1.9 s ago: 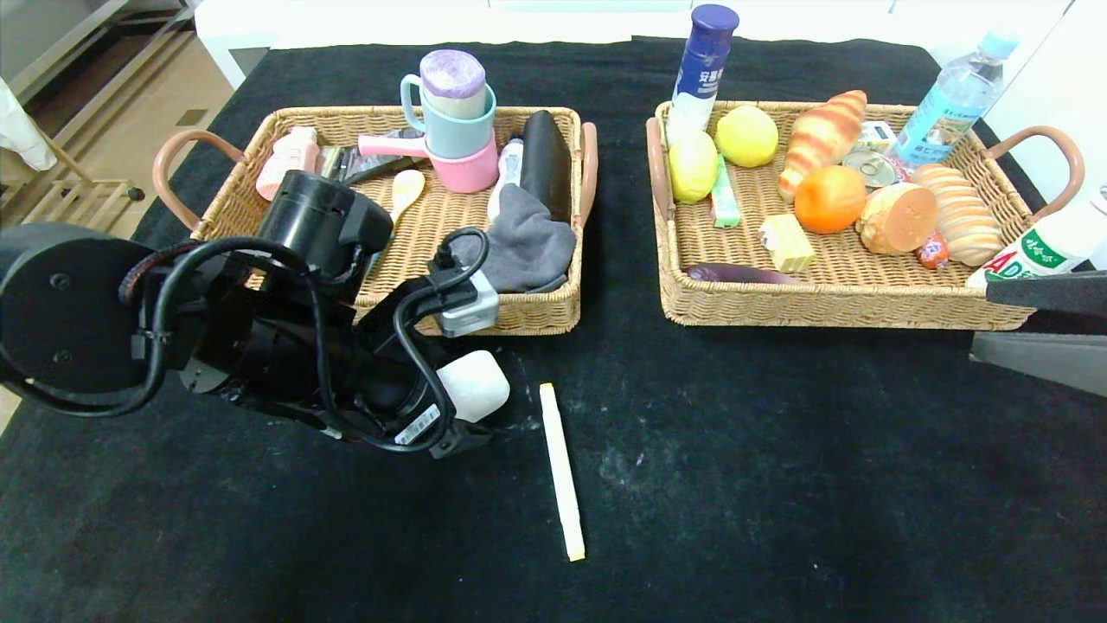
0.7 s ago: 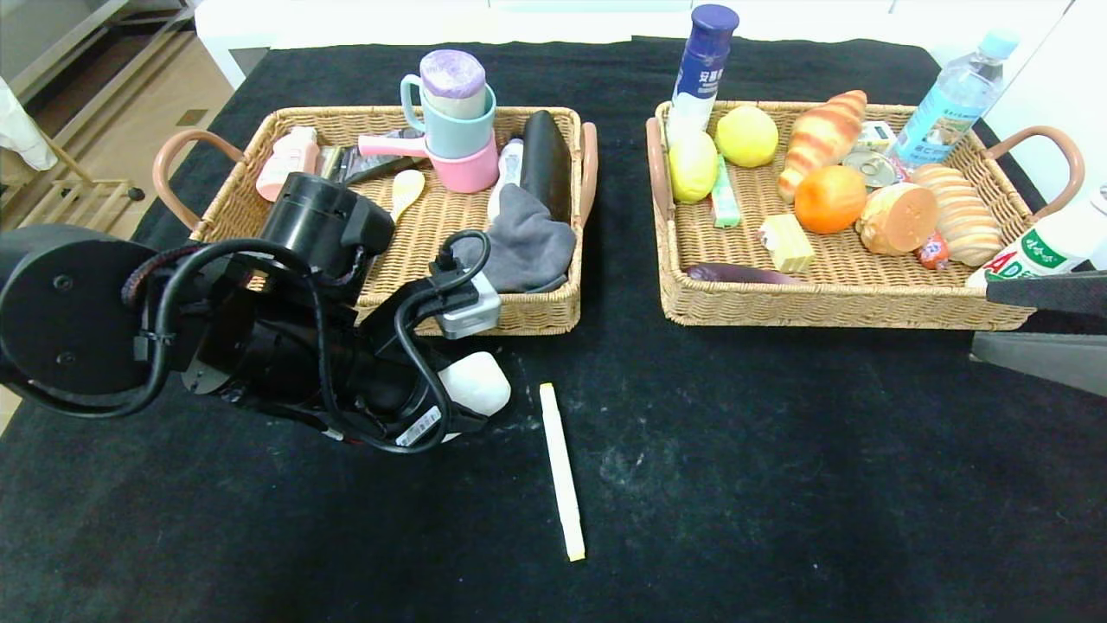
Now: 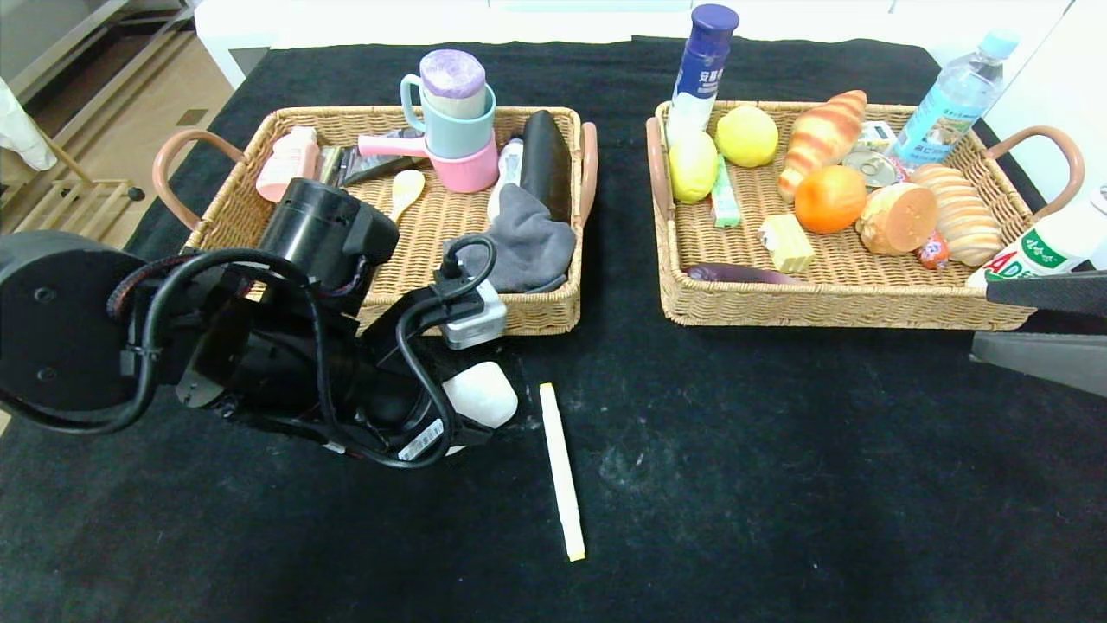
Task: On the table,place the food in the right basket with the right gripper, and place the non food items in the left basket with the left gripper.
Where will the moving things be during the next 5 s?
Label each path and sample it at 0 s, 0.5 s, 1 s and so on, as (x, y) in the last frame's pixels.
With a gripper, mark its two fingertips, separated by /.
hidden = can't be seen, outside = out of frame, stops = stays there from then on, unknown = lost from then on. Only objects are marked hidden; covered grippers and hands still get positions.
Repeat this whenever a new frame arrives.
white soap bar: (476, 405) (482, 394) (470, 348) (447, 267) (379, 176) (346, 166) (325, 171) (320, 182) (331, 200) (360, 220) (367, 223)
wooden spoon with blue handle: (389, 223) (389, 223) (389, 223) (389, 223) (389, 223) (389, 223) (389, 223) (389, 223) (391, 223) (405, 223) (429, 222)
left gripper: (496, 431)/(467, 376) (509, 421)/(475, 366) (503, 377)/(464, 320) (482, 294)/(441, 242) (417, 194)/(387, 152) (384, 177)/(358, 142) (364, 179)/(338, 148) (357, 188)/(332, 158) (357, 196)/(329, 161) (365, 201)/(330, 156) (370, 202)/(332, 155)

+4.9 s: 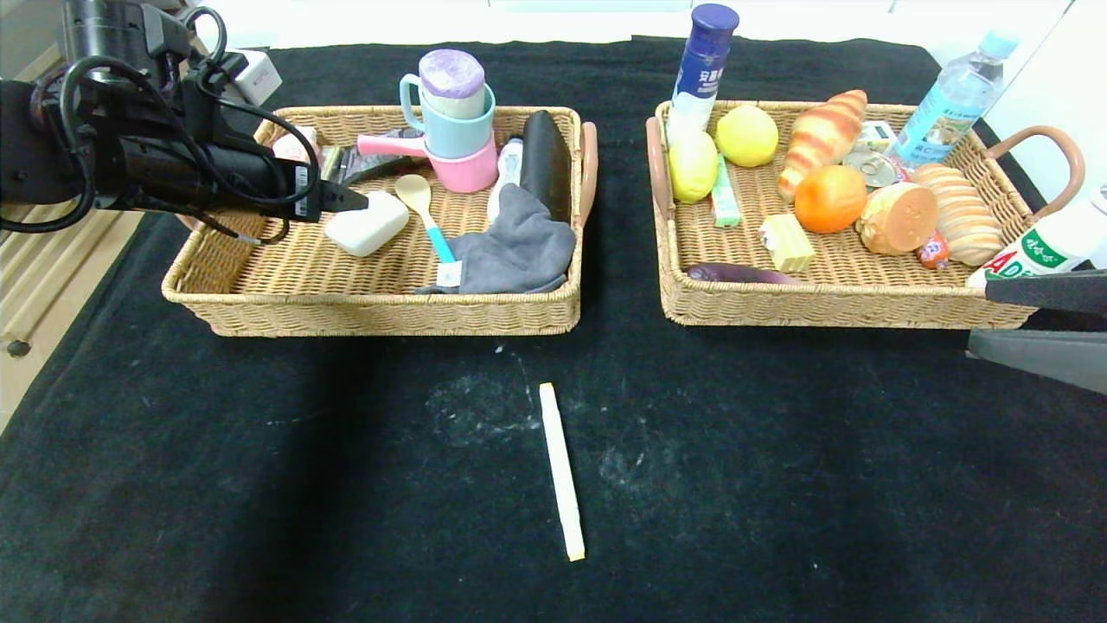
left gripper: (370, 202)/(332, 156) (370, 201)/(332, 155) (372, 196)/(336, 150) (388, 188)/(356, 144) (429, 198)/(398, 155) (472, 246)/(428, 204) (517, 315)/(442, 285) (560, 376)/(458, 358) (589, 406)/(479, 398) (606, 430)/(485, 422) (610, 449)/(487, 439)

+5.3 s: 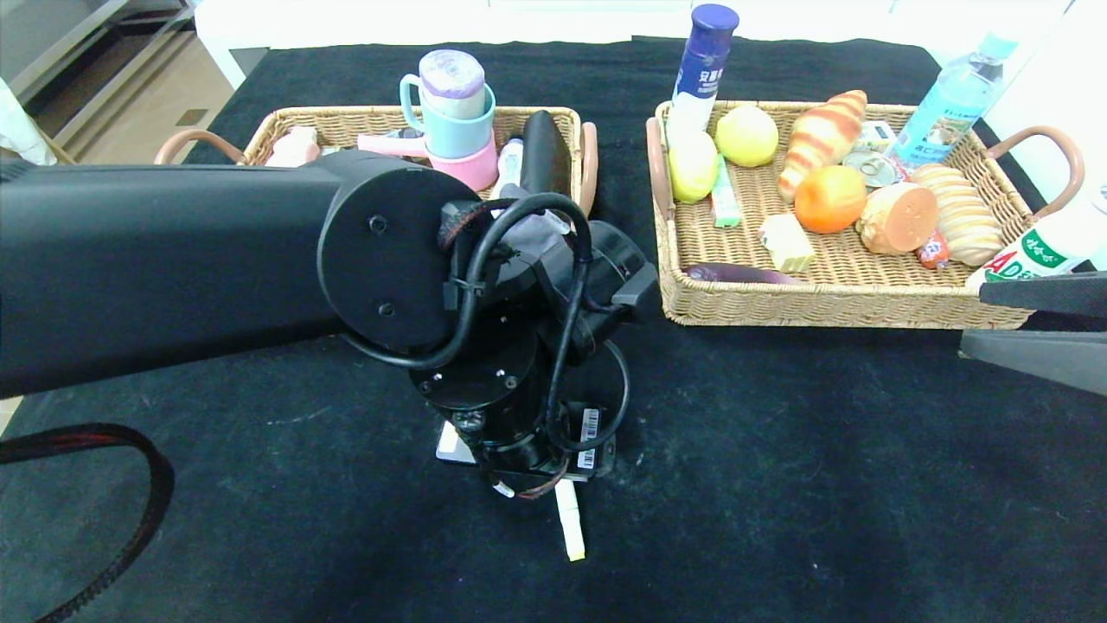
white marker with yellow ends: (562, 471) (562, 471) (553, 470) (535, 464) (526, 451) (517, 437) (491, 400) (439, 325) (385, 243) (332, 171) (302, 146)
left gripper: (611, 459)/(488, 447) (601, 463)/(496, 452) (570, 466)/(517, 459) (546, 461)/(526, 457) (537, 446)/(517, 442) (529, 431)/(507, 428) (503, 395)/(481, 391) (452, 326)/(429, 318) (403, 251)/(377, 237) (352, 187)/(325, 169) (321, 162)/(295, 146)

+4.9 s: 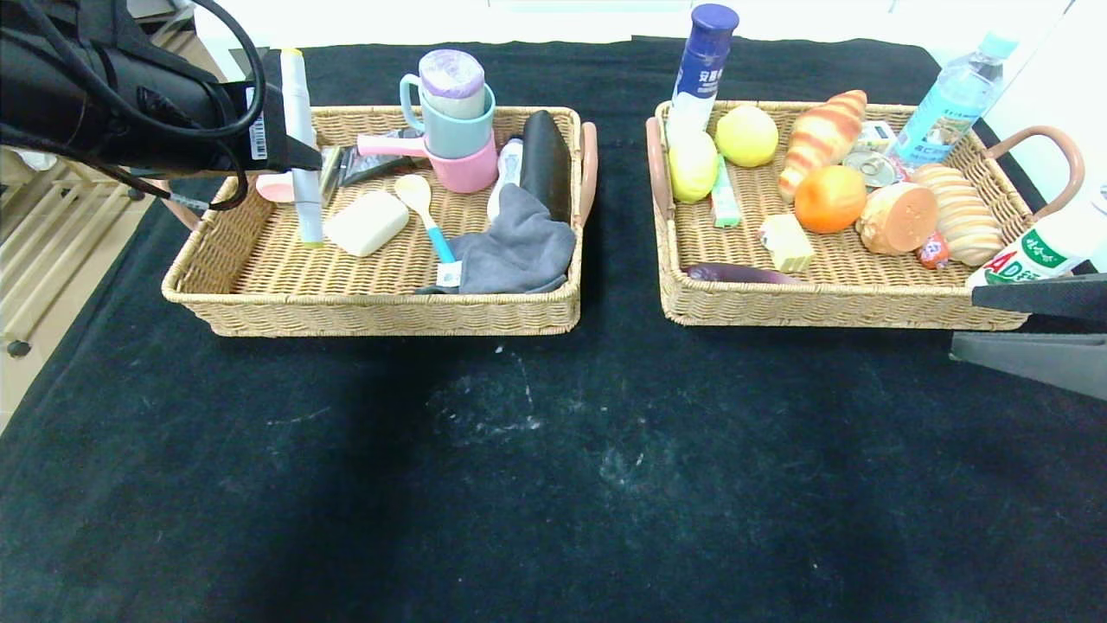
white marker with yellow ends: (303, 145) (298, 152) (315, 173) (381, 250) stops
left gripper: (322, 161)/(296, 145) (317, 166)/(291, 150) (325, 174)/(297, 157) (350, 177)/(307, 150) (357, 180)/(309, 148) (350, 190)/(306, 159) (328, 219)/(290, 192) (266, 303)/(235, 289) outside outside outside
right gripper: (950, 346)/(972, 296) (948, 348)/(971, 296) (948, 348)/(969, 296) (946, 348)/(969, 298) (946, 346)/(971, 296) (948, 330)/(991, 286) (966, 321)/(1022, 282) (1026, 331)/(1086, 296) outside outside outside

